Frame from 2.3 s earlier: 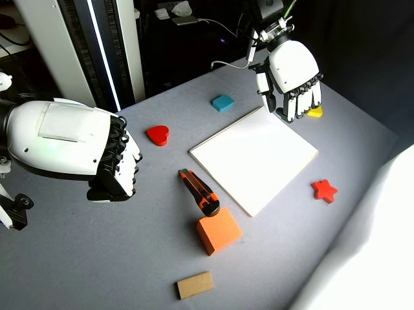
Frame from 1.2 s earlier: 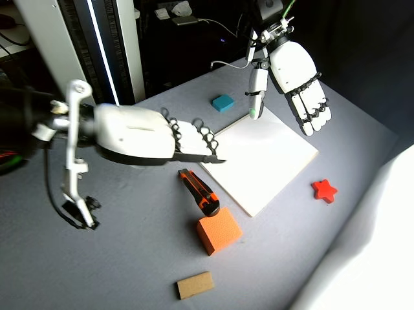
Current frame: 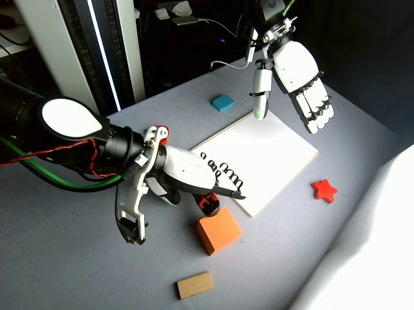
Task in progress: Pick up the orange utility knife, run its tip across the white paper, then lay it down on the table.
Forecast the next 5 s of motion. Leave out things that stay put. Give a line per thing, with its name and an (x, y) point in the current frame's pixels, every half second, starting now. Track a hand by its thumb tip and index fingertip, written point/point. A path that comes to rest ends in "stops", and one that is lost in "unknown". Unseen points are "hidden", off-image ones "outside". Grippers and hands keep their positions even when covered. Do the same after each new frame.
orange and black utility knife: (200, 193) (200, 193) (200, 193) (200, 193) (200, 193) (198, 193) (197, 189) (208, 176) (218, 166) (228, 152) (239, 138)
left robot hand: (175, 201)/(232, 178) (177, 202)/(231, 180) (179, 204)/(230, 182) (182, 203)/(229, 184) (193, 205)/(226, 189) (204, 215)/(216, 197) (200, 215)/(213, 198) (211, 207)/(226, 191) (227, 199)/(242, 183) (244, 179)/(256, 165) (261, 158)/(270, 148)
right robot hand: (259, 119)/(314, 132) (259, 120)/(313, 133) (259, 120)/(314, 133) (262, 119)/(317, 131) (263, 119)/(318, 130) (263, 118)/(318, 130) (264, 120)/(319, 131) (264, 120)/(319, 131) stops

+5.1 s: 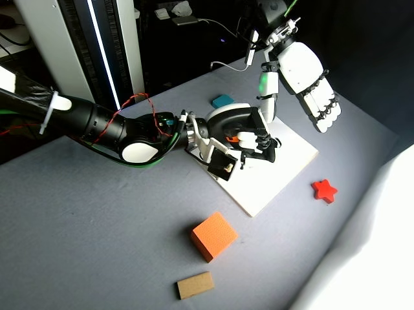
orange and black utility knife: (241, 136) (233, 138) (216, 140) (193, 144) (171, 150) (145, 167) (144, 192) (157, 193) (167, 208) stops
left robot hand: (264, 154)/(273, 144) (257, 160)/(265, 147) (241, 164)/(248, 149) (215, 171)/(226, 157) (186, 181)/(202, 169) (145, 196)/(175, 182) (145, 203)/(166, 189) (149, 204)/(183, 193) (152, 193)/(200, 196) (147, 167)/(192, 189) (129, 163)/(149, 193)
right robot hand: (267, 122)/(323, 132) (276, 123)/(329, 130) (278, 123)/(331, 130) (278, 123)/(331, 130) (278, 123)/(331, 130) (278, 123)/(331, 130) (278, 123)/(331, 130) (277, 123)/(331, 130) (277, 123)/(331, 130) (268, 124)/(322, 136) (271, 119)/(304, 129)

